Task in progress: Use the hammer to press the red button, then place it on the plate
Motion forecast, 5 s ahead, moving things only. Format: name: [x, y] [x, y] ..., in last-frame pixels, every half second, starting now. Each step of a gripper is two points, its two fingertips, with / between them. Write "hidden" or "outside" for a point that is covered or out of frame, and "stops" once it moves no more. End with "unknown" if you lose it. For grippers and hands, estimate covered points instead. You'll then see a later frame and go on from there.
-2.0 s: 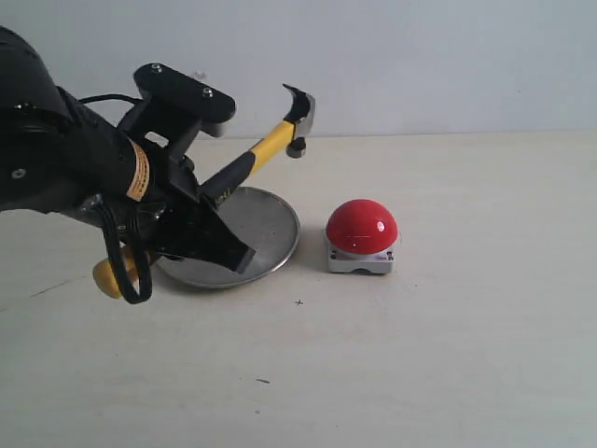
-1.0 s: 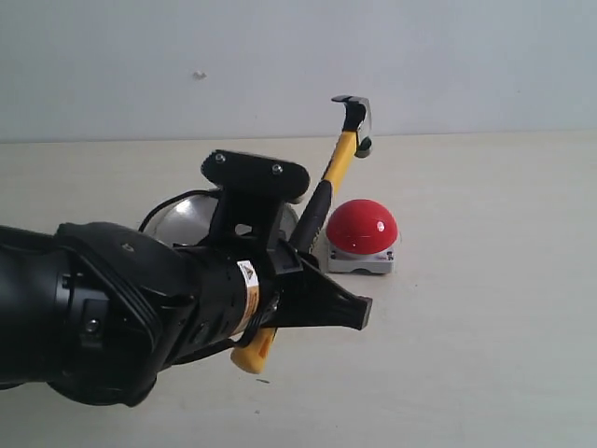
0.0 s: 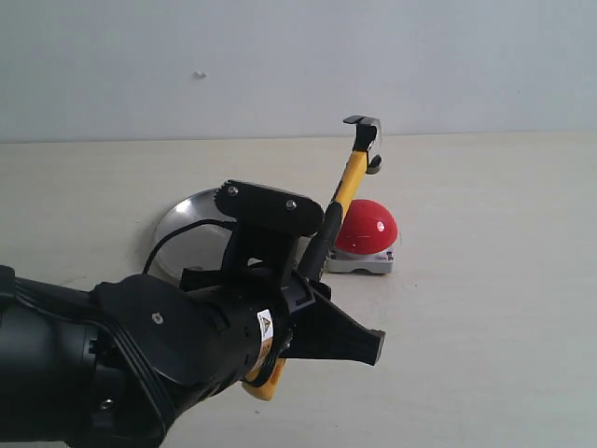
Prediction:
yellow and black claw hammer: [315, 259] [315, 238] [315, 218] [310, 204] [304, 267] [294, 190] [242, 171] [220, 168] [204, 170] [214, 193] [217, 208]
robot's left gripper: [307, 293]/[332, 302] [319, 296]/[344, 304] [309, 288]/[334, 296] [302, 213]/[329, 219] [295, 340]/[317, 348] [293, 216]/[317, 221] [240, 207]/[261, 206] [222, 173]/[237, 166] [224, 203]/[235, 195] [228, 208]/[238, 200] [239, 247]/[247, 237]

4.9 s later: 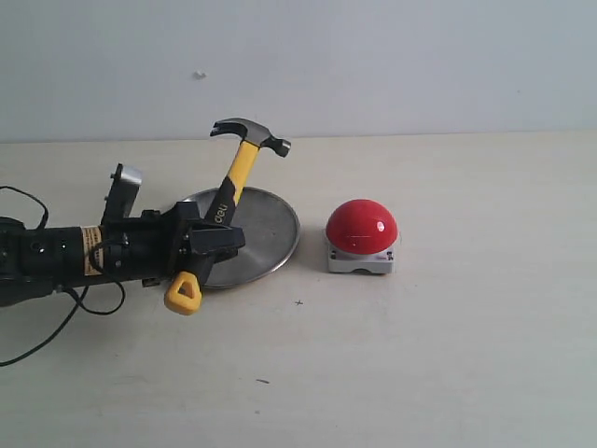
yellow and black claw hammer: [222, 211] [198, 198] [186, 220] [201, 209] [208, 215] [211, 219] [220, 230] [223, 233] stops
robot's left gripper: [239, 245]/[247, 236] [220, 225]/[227, 213] [206, 248]/[214, 235] [220, 238]/[230, 225] [227, 245]/[238, 233] [228, 253]/[239, 241] [227, 260]/[253, 234] [194, 249]/[219, 225] [158, 195]/[158, 195] [23, 149]/[24, 149] outside

